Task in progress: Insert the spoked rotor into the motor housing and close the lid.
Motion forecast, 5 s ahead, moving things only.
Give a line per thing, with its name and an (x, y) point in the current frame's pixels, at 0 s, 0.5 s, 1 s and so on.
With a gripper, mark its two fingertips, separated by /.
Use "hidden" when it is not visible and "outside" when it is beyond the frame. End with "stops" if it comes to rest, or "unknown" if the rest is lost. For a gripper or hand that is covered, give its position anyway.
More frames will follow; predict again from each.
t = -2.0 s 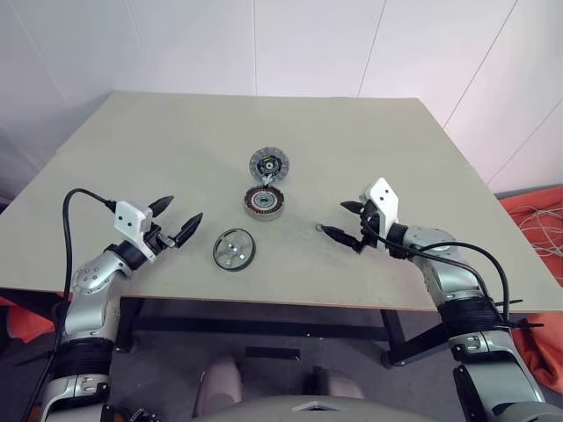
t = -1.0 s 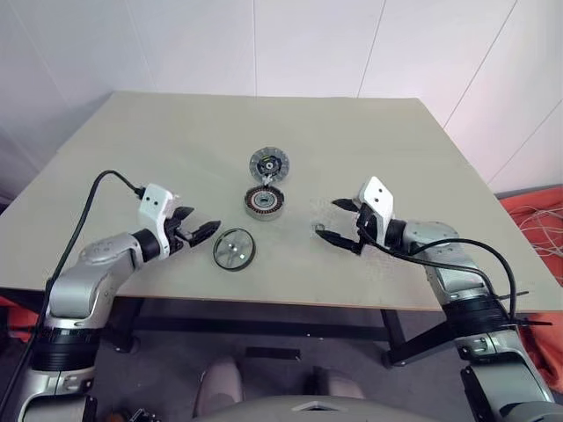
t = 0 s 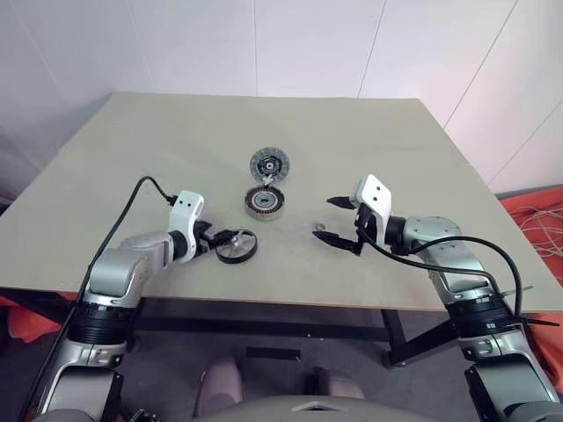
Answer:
spoked rotor with black rim: (236, 246) (236, 248) (235, 250) (234, 251) (234, 251) (237, 250) (238, 249) (228, 245) (195, 228) (187, 226) (186, 227)
left gripper: (216, 227)/(238, 232) (218, 250)/(227, 234) (194, 218)/(199, 212) (211, 230)/(219, 223) (206, 251)/(223, 252) (211, 250)/(225, 249) (222, 248)/(228, 240) (215, 249)/(221, 239) (179, 228)/(185, 219) (164, 207)/(180, 205) (150, 176)/(181, 187)
right gripper: (326, 200)/(312, 232) (326, 200)/(312, 231) (327, 199)/(311, 230) (327, 199)/(312, 230) (328, 199)/(312, 230) (329, 200)/(312, 230) (329, 200)/(312, 230) (329, 200)/(312, 230) (329, 200)/(313, 230) (312, 195)/(299, 228) (284, 187)/(274, 223)

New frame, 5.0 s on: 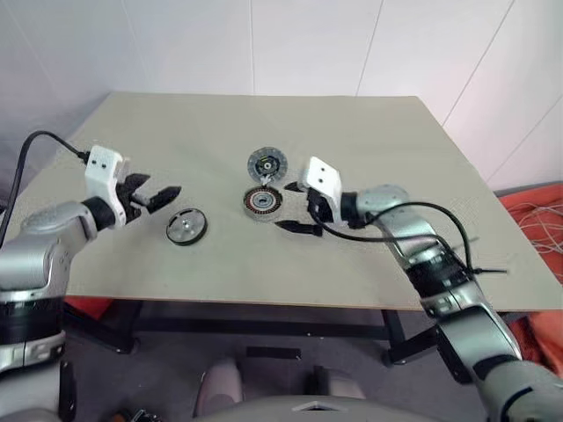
motor housing with copper coils: (263, 202) (263, 202) (261, 200) (260, 201) (259, 206) (264, 223) (266, 226) stops
round gray motor lid: (267, 165) (268, 164) (267, 163) (271, 163) (275, 169) (279, 184) (278, 187) stops
left gripper: (150, 176)/(181, 187) (165, 198)/(188, 218) (180, 199)/(198, 227) (182, 195)/(200, 223) (182, 194)/(201, 221) (178, 194)/(198, 220) (178, 193)/(197, 219) (181, 189)/(202, 215) (184, 187)/(205, 211) (184, 200)/(203, 225) (185, 195)/(205, 220)
right gripper: (284, 187)/(274, 223) (272, 191)/(274, 229) (269, 194)/(280, 228) (256, 192)/(270, 217) (254, 197)/(270, 220) (259, 213)/(276, 239) (266, 215)/(281, 245) (300, 207)/(307, 246) (320, 198)/(304, 221) (317, 210)/(298, 229) (319, 217)/(308, 229)

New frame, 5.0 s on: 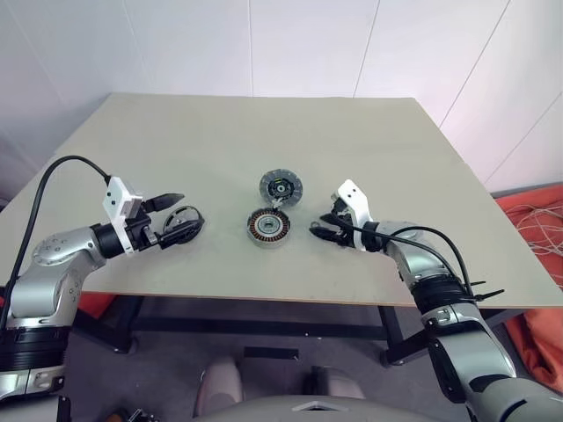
small metal ring: (315, 225) (311, 224) (272, 219) (267, 225) (267, 224) (268, 224) (268, 224) (268, 225) (267, 225) hidden (269, 225)
right gripper: (319, 217)/(309, 229) (312, 219)/(308, 225) (273, 213)/(270, 220) (265, 221)/(262, 227) (266, 220)/(264, 225) (267, 221)/(265, 226) (267, 221)/(266, 226) (268, 221)/(265, 227) (271, 210)/(259, 233) (266, 202)/(248, 227) (267, 212)/(264, 217)

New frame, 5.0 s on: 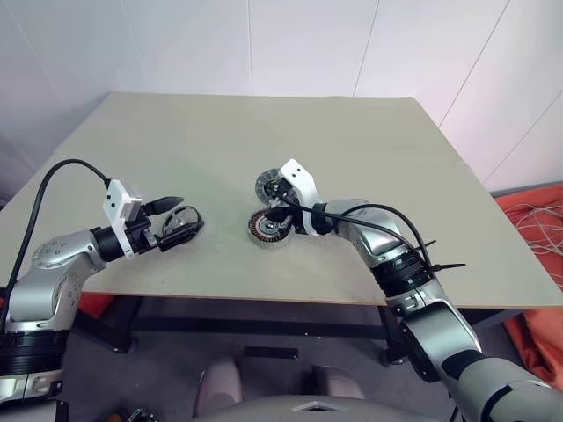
left gripper: (184, 198)/(204, 222) (184, 198)/(204, 222) (184, 198)/(204, 222) (177, 196)/(198, 218) (157, 199)/(184, 216) (145, 198)/(174, 210) (164, 219)/(184, 213) (174, 232)/(186, 221) (166, 236)/(175, 216) (174, 229)/(184, 208) (175, 227)/(184, 207)
right gripper: (267, 212)/(264, 216) (267, 219)/(265, 224) (267, 223)/(264, 226) (274, 202)/(270, 206) (282, 201)/(274, 219) (293, 202)/(282, 232) stops

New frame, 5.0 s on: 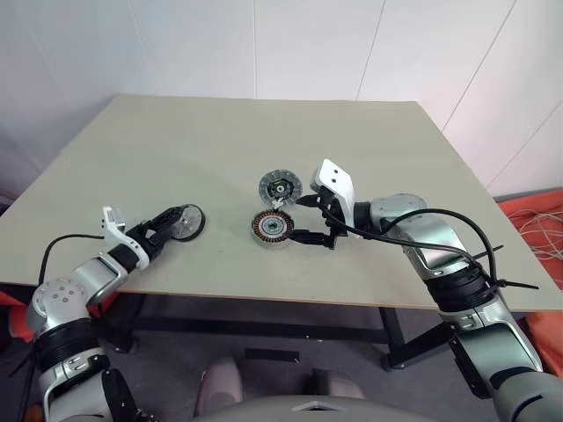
spoked rotor with black rim: (186, 223) (188, 220) (183, 217) (197, 212) (195, 215) (195, 213) (195, 214) (194, 215) (203, 217) (210, 214) (217, 212)
left gripper: (175, 227)/(184, 207) (183, 227)/(192, 206) (186, 222)/(192, 208) (188, 201)/(198, 187) (170, 223)/(178, 203) (184, 228)/(189, 205) (187, 224)/(192, 203) (187, 215)/(193, 200) (196, 213)/(202, 202) (202, 211)/(206, 201) (207, 210)/(211, 200)
right gripper: (296, 201)/(284, 234) (295, 198)/(283, 231) (296, 194)/(284, 227) (296, 194)/(284, 227) (296, 196)/(284, 228) (297, 197)/(285, 229) (298, 197)/(285, 229) (298, 197)/(286, 229) (303, 197)/(290, 228) (306, 196)/(293, 227) (309, 195)/(296, 226)

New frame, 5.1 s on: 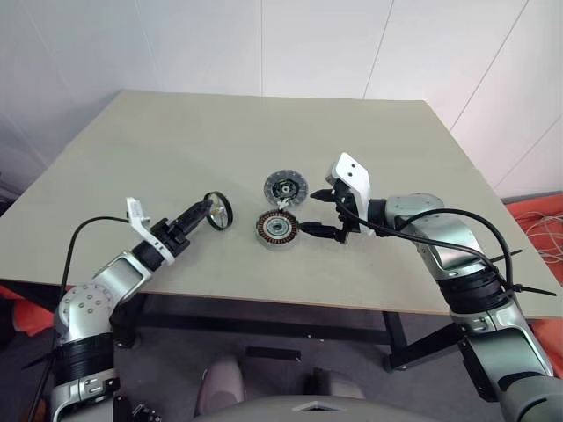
spoked rotor with black rim: (218, 211) (235, 207) (236, 207) (239, 206) (235, 202) (214, 200) (239, 202) (256, 215) (273, 222) (278, 207) (277, 209)
left gripper: (208, 209)/(212, 200) (199, 214)/(206, 198) (219, 215)/(223, 192) (227, 213)/(231, 193) (223, 208)/(226, 199) (203, 204)/(206, 197) (230, 206)/(227, 199) (254, 221)/(250, 213) (267, 227)/(268, 220) (267, 217)/(268, 206) (267, 219)/(268, 207)
right gripper: (310, 195)/(296, 226) (309, 196)/(296, 227) (309, 196)/(296, 227) (309, 195)/(296, 227) (309, 195)/(296, 225) (309, 191)/(295, 221) (310, 186)/(295, 212) (315, 192)/(303, 208) (298, 201)/(296, 204) (290, 199)/(296, 205) (297, 200)/(300, 202)

